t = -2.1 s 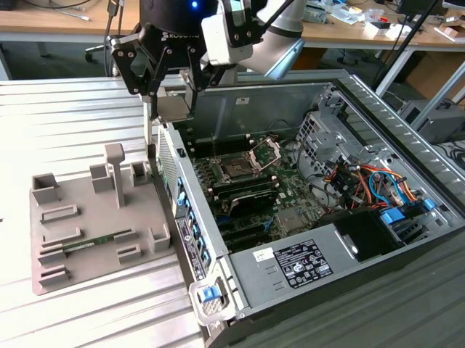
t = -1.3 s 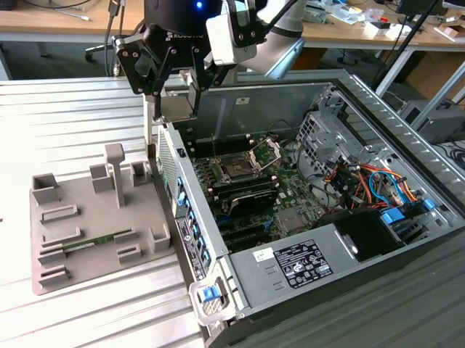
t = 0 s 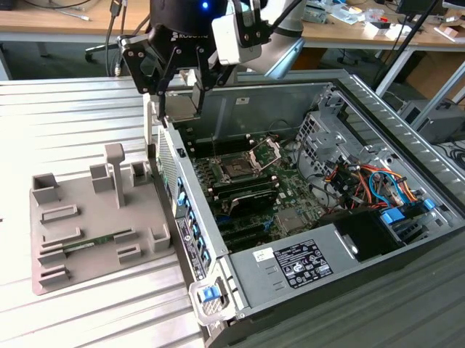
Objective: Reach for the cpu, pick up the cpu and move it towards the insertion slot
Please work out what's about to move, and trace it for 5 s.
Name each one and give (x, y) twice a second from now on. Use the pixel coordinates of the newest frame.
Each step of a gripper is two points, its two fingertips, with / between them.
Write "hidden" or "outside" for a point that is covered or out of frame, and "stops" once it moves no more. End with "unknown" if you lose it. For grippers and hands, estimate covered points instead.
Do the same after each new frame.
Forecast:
square silver CPU: (180, 107) (182, 107) (184, 107) (186, 107) (188, 107) (189, 107) (191, 107) (193, 107) (194, 107) stops
gripper: (193, 110)/(161, 114) (194, 110)/(163, 114) (197, 110)/(165, 114) (198, 109)/(167, 114) (199, 109)/(168, 114) (201, 109)/(170, 114) (203, 109)/(172, 114) (205, 109)/(174, 113) (206, 109)/(176, 113) stops

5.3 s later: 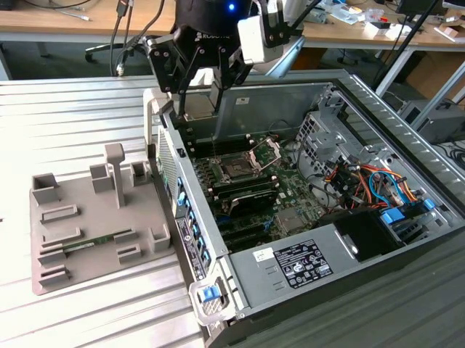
square silver CPU: (198, 107) (200, 107) (202, 106) (204, 106) (205, 106) (207, 106) (208, 106) (210, 106) (212, 105) (214, 105) (216, 105)
gripper: (211, 108)/(180, 113) (212, 108)/(182, 113) (213, 108)/(183, 112) (215, 108)/(185, 112) (216, 108)/(186, 112) (218, 108)/(188, 112) (219, 108)/(190, 112) (221, 107)/(191, 112) (222, 107)/(193, 112) (224, 107)/(195, 111) (226, 107)/(197, 111)

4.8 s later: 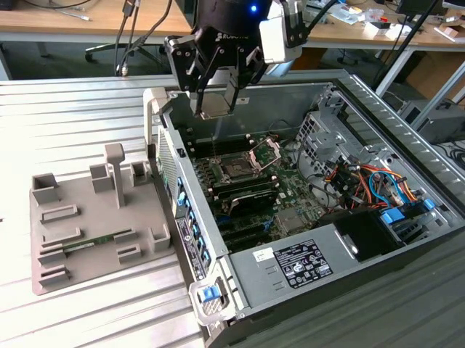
square silver CPU: (215, 105) (217, 105) (218, 105) (219, 105) (220, 105) (221, 105) (223, 105) (224, 105) (225, 105) stops
gripper: (225, 107)/(196, 111) (227, 107)/(198, 111) (228, 107)/(199, 111) (229, 107)/(201, 111) (231, 106)/(202, 111) (231, 106)/(203, 111) (232, 106)/(204, 110) (234, 106)/(205, 110) (235, 106)/(207, 110) stops

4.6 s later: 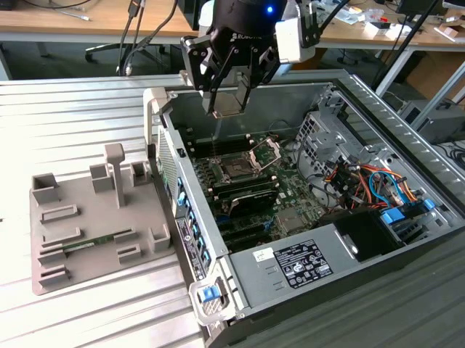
square silver CPU: (227, 104) (228, 104) (230, 104) (231, 104) (232, 104) (233, 104) (235, 104) (236, 104) stops
gripper: (237, 106)/(209, 110) (238, 106)/(210, 110) (239, 106)/(211, 110) (240, 106)/(213, 110) (241, 106)/(214, 110) (243, 105)/(215, 109) (243, 105)/(216, 109) (245, 105)/(218, 109) stops

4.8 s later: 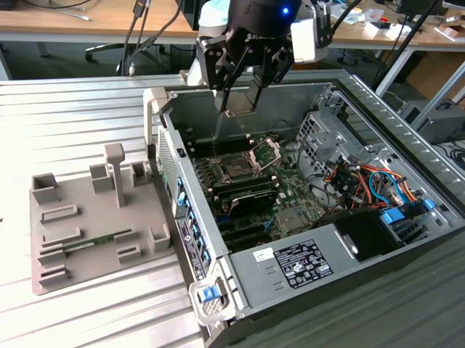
square silver CPU: (239, 104) (239, 104) (240, 104) (242, 104) (244, 103) (246, 103) (248, 103) (249, 103) (251, 103) stops
gripper: (248, 105)/(221, 109) (248, 105)/(222, 109) (249, 105)/(223, 109) (251, 105)/(224, 109) (252, 105)/(226, 109) (254, 104)/(228, 108) (256, 104)/(230, 108) (258, 104)/(232, 108) (260, 104)/(234, 108) stops

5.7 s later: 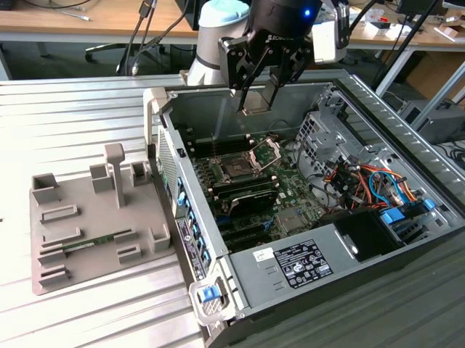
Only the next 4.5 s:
square silver CPU: (256, 103) (257, 103) (258, 102) (259, 102) (260, 102) (261, 102) (262, 102) (262, 102) stops
gripper: (264, 104)/(238, 108) (265, 104)/(240, 108) (266, 104)/(241, 107) (267, 104)/(242, 107) (268, 104)/(243, 107) (268, 103)/(243, 107) (269, 103)/(244, 107) (270, 103)/(245, 107) stops

